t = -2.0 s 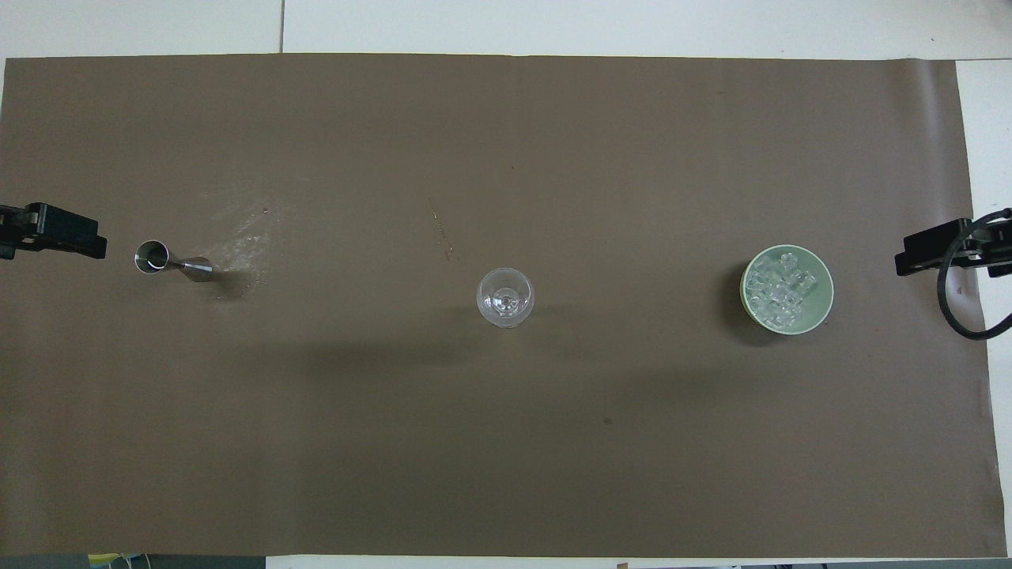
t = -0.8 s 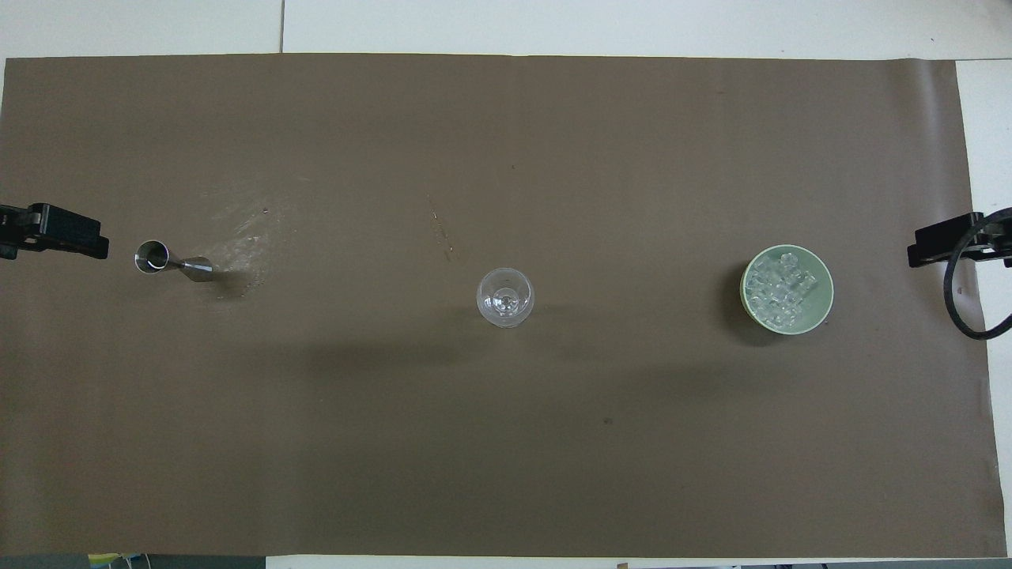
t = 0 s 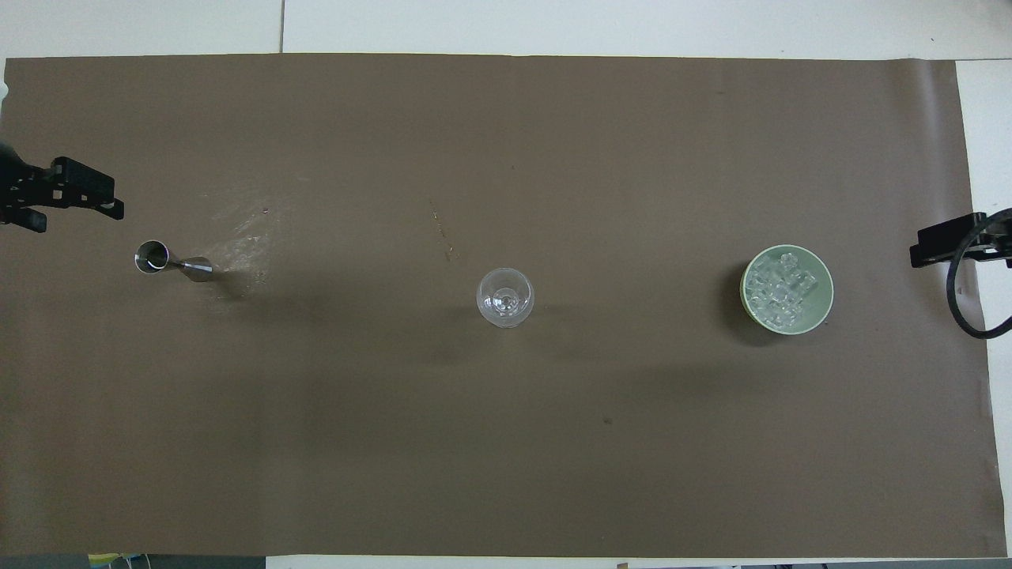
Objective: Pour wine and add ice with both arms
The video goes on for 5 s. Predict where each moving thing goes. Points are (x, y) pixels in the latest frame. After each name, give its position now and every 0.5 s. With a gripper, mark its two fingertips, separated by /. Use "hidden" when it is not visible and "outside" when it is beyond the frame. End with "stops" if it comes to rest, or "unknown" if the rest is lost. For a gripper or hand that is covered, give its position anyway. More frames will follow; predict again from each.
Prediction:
robot's left gripper: (116, 212)/(42, 223) (130, 195)/(76, 241) (96, 167)/(71, 227) (84, 187)/(73, 248) (103, 213)/(97, 272) (132, 238)/(142, 290) (162, 255)/(180, 307) (166, 252)/(192, 301) (171, 242)/(200, 290) (172, 241)/(199, 286) (184, 254)/(191, 265)

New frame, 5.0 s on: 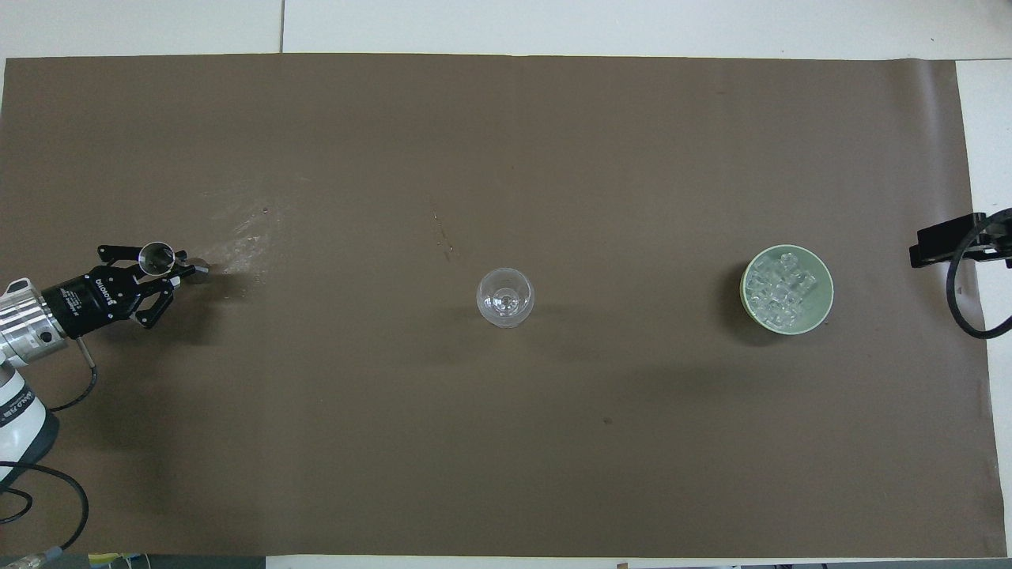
steel jigger: (172, 262) (164, 257) (187, 235) (251, 239) (343, 243) (415, 265) (454, 276) (467, 276) (470, 282) (475, 291) (481, 293)
robot's left gripper: (183, 254)/(190, 265) (177, 251)/(184, 263) (204, 225)/(210, 239) (264, 229)/(269, 245) (354, 237)/(358, 253) (418, 259)/(420, 275) (447, 271)/(448, 286) stops

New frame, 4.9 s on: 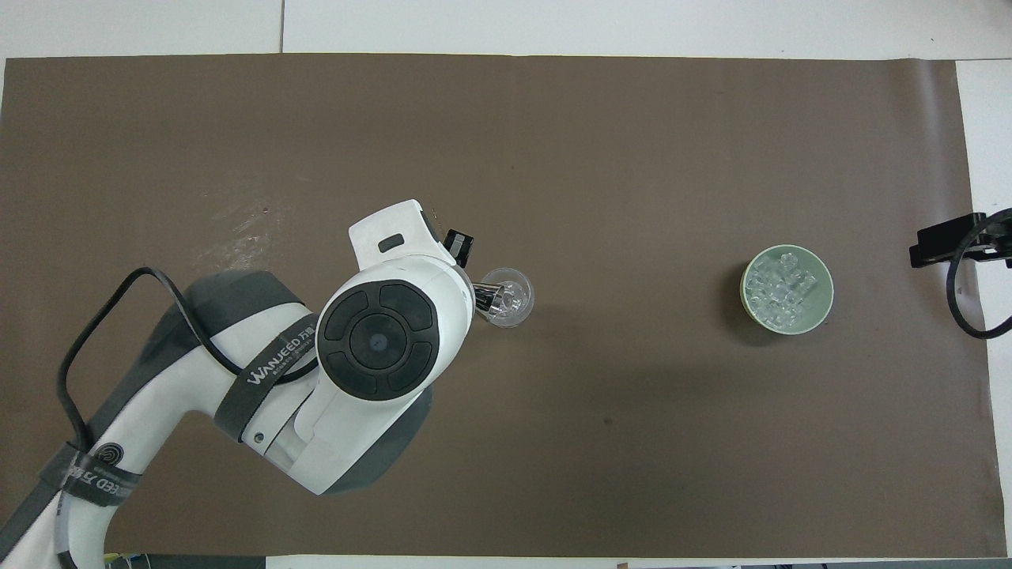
steel jigger: (482, 296) (476, 281) hidden hidden (468, 271) (402, 217) (276, 191) (172, 191) (170, 219) (195, 240) (197, 249)
robot's left gripper: (452, 273)/(447, 288) (447, 253)/(440, 268) (461, 252)/(452, 266) (463, 256)/(455, 270) (450, 254)/(446, 270) (387, 209)/(388, 225) (267, 190)/(271, 205) (172, 187)/(179, 198) (180, 219)/(189, 227) (202, 233)/(212, 242) (206, 239)/(215, 247)
robot's right gripper: (1008, 256)/(919, 256) (1008, 256)/(919, 256) (1008, 256)/(919, 256) (1003, 256)/(914, 256) (964, 248)/(883, 251) (886, 261)/(821, 272) (827, 265)/(783, 276) (809, 277)/(768, 288) (805, 287)/(767, 298) stops

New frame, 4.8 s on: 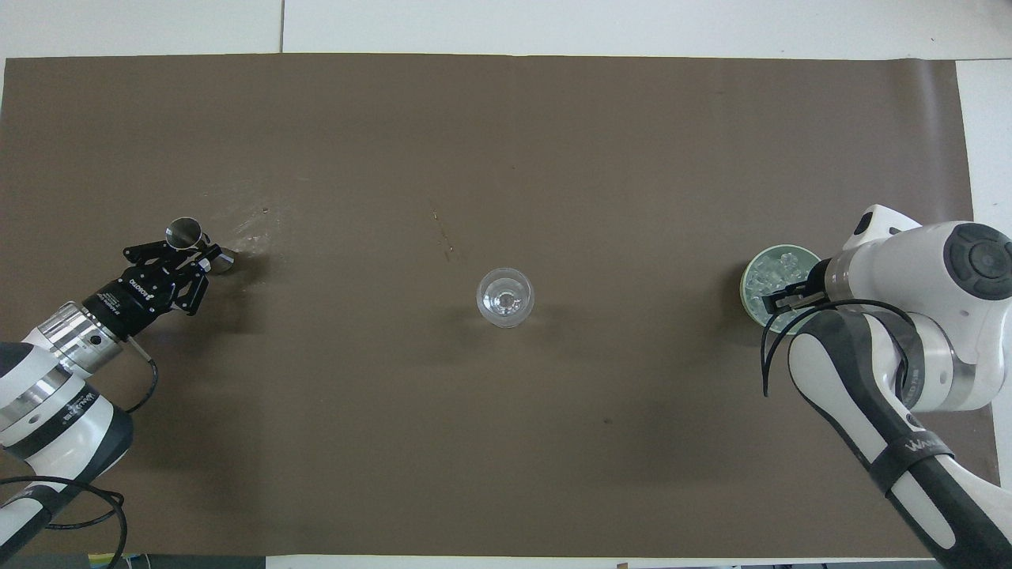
robot's left gripper: (205, 237)/(215, 245) (198, 237)/(220, 256) (178, 234)/(219, 269) (163, 237)/(206, 274) (110, 243)/(149, 289) (57, 221)/(78, 282) (49, 198)/(47, 264) (69, 181)/(43, 248) (122, 179)/(77, 243) (139, 184)/(85, 244) (131, 212)/(60, 253)
robot's right gripper: (802, 288)/(769, 299) (804, 288)/(773, 299) (801, 292)/(772, 301) (795, 291)/(773, 299) (792, 292)/(775, 298) (817, 262)/(798, 267) (689, 246)/(665, 248) (542, 287)/(518, 286) (522, 285)/(499, 284) (517, 280)/(495, 279) (516, 291)/(494, 290)

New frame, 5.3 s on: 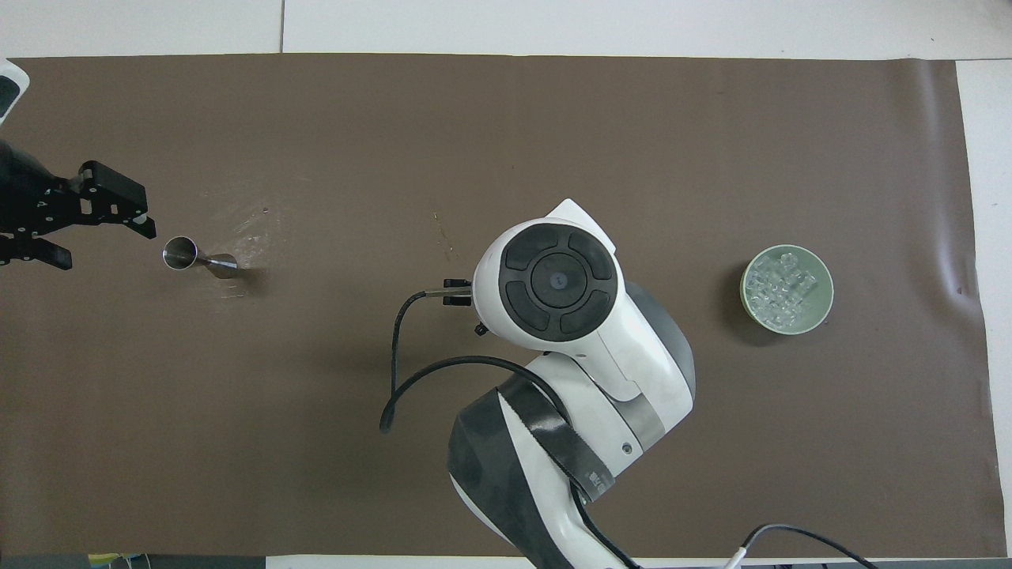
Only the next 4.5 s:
robot's left gripper: (144, 231)/(65, 259) (144, 220)/(60, 232) (140, 223)/(56, 225) (114, 238)/(26, 235) (104, 277)/(14, 274) (103, 287)/(12, 285) (83, 281)/outside (88, 280)/outside stops
robot's right gripper: (518, 295)/(484, 294) (533, 285)/(496, 284) (686, 208)/(611, 199) (838, 194)/(757, 184) (918, 222)/(832, 210) (991, 258)/(899, 248) (1009, 271)/(916, 263) (999, 284)/(911, 279) outside/(940, 281) outside/(940, 282)

